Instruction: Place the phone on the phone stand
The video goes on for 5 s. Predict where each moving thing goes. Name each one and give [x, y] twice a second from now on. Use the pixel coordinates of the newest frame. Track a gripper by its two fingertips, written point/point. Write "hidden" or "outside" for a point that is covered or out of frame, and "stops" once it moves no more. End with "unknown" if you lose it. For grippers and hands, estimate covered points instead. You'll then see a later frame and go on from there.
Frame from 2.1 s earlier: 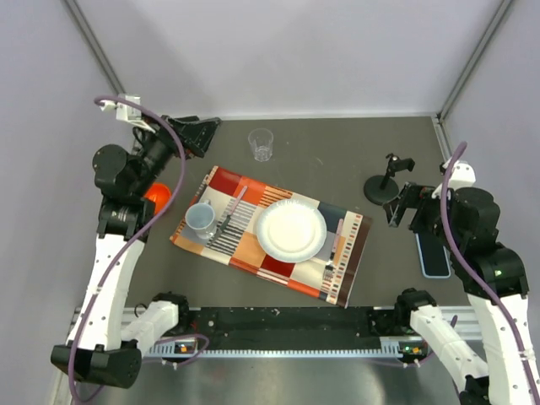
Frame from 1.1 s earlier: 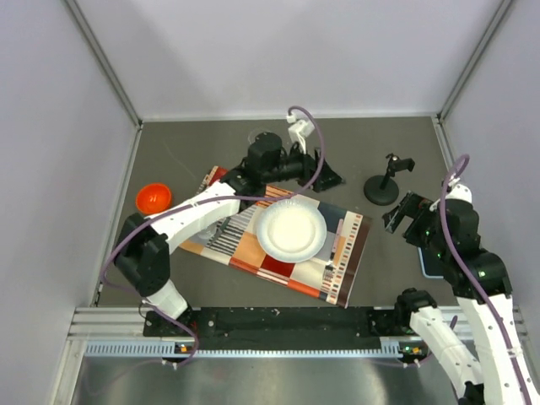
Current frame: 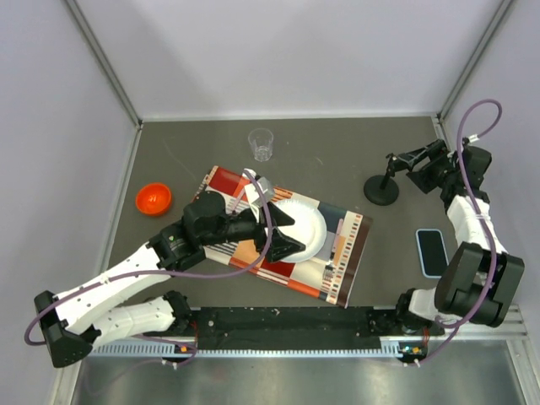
black phone stand: [386, 181] [385, 180] [384, 179] [364, 180] [346, 182] [343, 182] [349, 179] stops
robot's left gripper: [295, 222]/[305, 246] [300, 226]/[310, 248] [305, 226]/[315, 247] [307, 226]/[319, 244] [307, 225]/[319, 241] [304, 225]/[317, 241] [302, 223]/[315, 240] [300, 222]/[313, 240] [294, 219]/[306, 244] [289, 226]/[300, 255] [293, 238]/[299, 272]
robot's right gripper: [400, 156]/[408, 172] [400, 150]/[404, 164] [399, 155]/[399, 162] [378, 156]/[377, 164] [353, 159]/[352, 167] [354, 156]/[353, 164] [357, 152]/[357, 161] [362, 152]/[369, 177] [404, 222]/[423, 246] [426, 225]/[448, 248] [456, 223]/[468, 251]

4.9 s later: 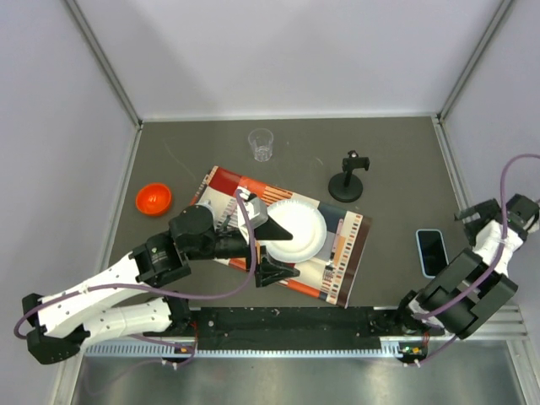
phone with light blue case: [433, 253] [418, 248] [402, 243] [400, 241] [400, 241] [400, 241] [400, 242] [403, 244] [400, 227] [387, 225] [382, 223]
robot's left gripper: [293, 238]/[300, 271] [292, 237]/[299, 271] [293, 237]/[300, 271] [293, 237]/[300, 271] [292, 236]/[300, 270] [293, 236]/[301, 270] [298, 238]/[307, 270] [308, 239]/[321, 262] [338, 236]/[352, 251] [355, 217]/[371, 232] [364, 223]/[374, 235]
robot's right gripper: [457, 220]/[471, 248] [440, 227]/[449, 254] [408, 224]/[415, 251] [399, 235]/[416, 259] [392, 232]/[411, 253] [394, 232]/[410, 252] [395, 233]/[409, 250] [399, 233]/[415, 250] [397, 217]/[414, 233] [381, 218]/[395, 232] [376, 215]/[388, 228]

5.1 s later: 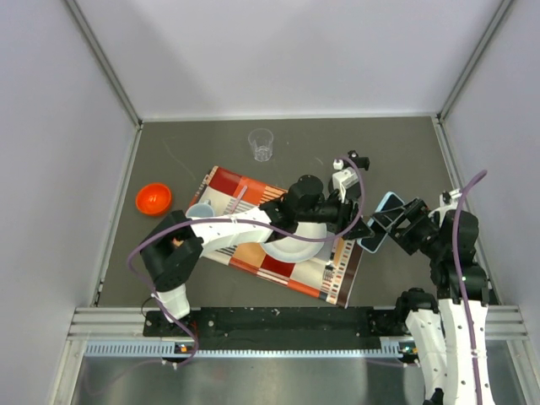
phone with light blue case: [381, 222] [373, 224] [342, 225] [318, 218] [311, 235] [311, 241] [312, 239] [318, 236] [350, 230] [417, 231] [412, 238]
robot's left gripper: [365, 225]/[374, 234] [368, 231]/[369, 232] [330, 233]/[332, 234] [306, 228]/[307, 229] [298, 246]/[298, 248] [298, 248]/[298, 250] [299, 247]/[299, 249] [300, 245]/[300, 247] [292, 196]/[304, 208] [330, 176]/[345, 183] [344, 167]/[352, 170]
robot's right gripper: [375, 215]/[387, 228] [374, 219]/[386, 231] [363, 210]/[380, 215] [340, 218]/[352, 210] [330, 234]/[331, 222] [325, 237]/[325, 230] [319, 233]/[320, 230] [319, 230]/[319, 229] [358, 223]/[360, 222] [424, 227]/[426, 227] [418, 234]/[420, 234]

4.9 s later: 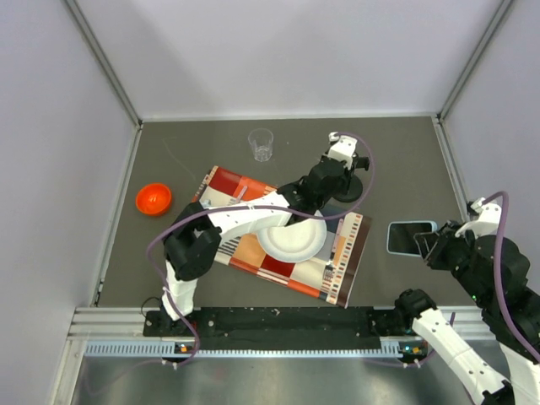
phone with light blue case: [412, 238] [411, 239] [403, 235] [392, 223] [390, 216] [387, 216] [383, 215] [376, 203] [369, 188] [354, 180] [336, 187]
black phone stand: [348, 178] [348, 178] [346, 178] [340, 179] [337, 178] stops
robot's left gripper: [342, 168]/[351, 172] [347, 164]/[354, 167] [346, 164]/[346, 164] [333, 170]/[333, 170] [320, 154]/[332, 165] [317, 156]/[326, 163] [322, 154]/[329, 159] [324, 153]/[330, 158] [328, 156]/[328, 156] [328, 159]/[328, 159] [326, 164]/[326, 164]
robot's right gripper: [418, 234]/[421, 234] [417, 234]/[419, 234] [411, 233]/[413, 233] [394, 216]/[397, 216] [395, 211]/[397, 211] [393, 211]/[395, 211] [389, 211]/[392, 211] [381, 198]/[383, 198] [374, 180]/[376, 179] [360, 168]/[362, 167] [340, 185]/[341, 183]

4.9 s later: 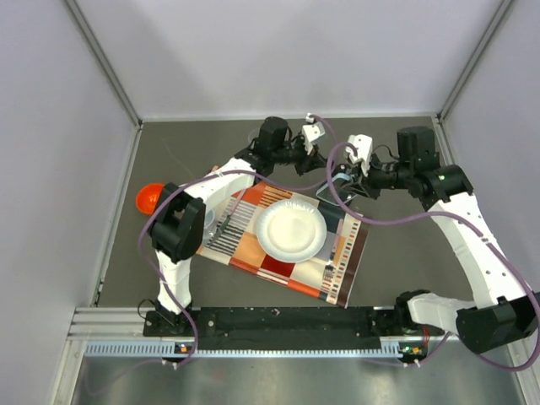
phone with light blue case: [336, 189] [334, 173] [330, 167] [326, 162] [329, 162] [335, 160] [340, 160] [339, 159] [338, 159] [344, 156] [355, 151]
black phone stand: [337, 181] [337, 184] [340, 183] [339, 184] [342, 181] [342, 177] [341, 176] [341, 176] [341, 176] [346, 173] [355, 170]
robot's left gripper: [326, 164]/[326, 164] [331, 157]/[332, 158] [335, 156]/[335, 156] [333, 158]/[333, 159] [334, 152]/[334, 152] [330, 149]/[330, 149] [327, 148]/[328, 148] [326, 149]/[327, 150] [325, 150]/[325, 151] [316, 152]/[320, 153] [285, 146]/[298, 149]
robot's right gripper: [341, 185]/[342, 183] [336, 171]/[336, 169] [331, 163]/[331, 161] [327, 160]/[327, 158] [330, 159]/[330, 157] [336, 156]/[336, 154] [343, 152]/[345, 151] [345, 152]/[347, 151] [343, 150]/[345, 150] [339, 150]/[340, 150] [358, 142]/[360, 141]

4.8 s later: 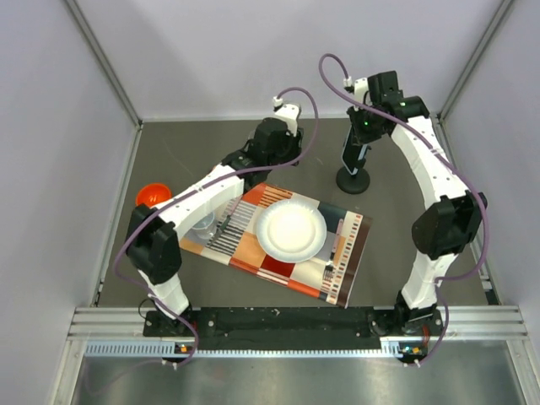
phone with light blue case: [355, 151] [356, 151] [356, 151] [356, 150] [356, 148] [354, 147] [354, 150] [353, 145] [345, 134] [342, 130] [342, 129]
black phone stand: [354, 170] [355, 170] [355, 170] [355, 169] [355, 169] [355, 167] [353, 170] [351, 166] [343, 154] [338, 150] [337, 150]
robot's left gripper: [289, 147]/[300, 150] [290, 154]/[303, 157] [310, 154]/[322, 159] [303, 174]/[314, 178] [294, 197]/[301, 207] [296, 203]/[302, 215] [295, 206]/[303, 216] [296, 209]/[305, 218] [301, 213]/[311, 222] stops
robot's right gripper: [356, 142]/[358, 141] [358, 142]/[363, 141] [356, 151]/[368, 149] [364, 157]/[375, 156] [362, 149]/[372, 146] [361, 143]/[363, 142] [363, 143]/[365, 142] [360, 135]/[361, 134] [348, 121]/[348, 120] [344, 116]/[344, 115] [341, 116]/[350, 97]

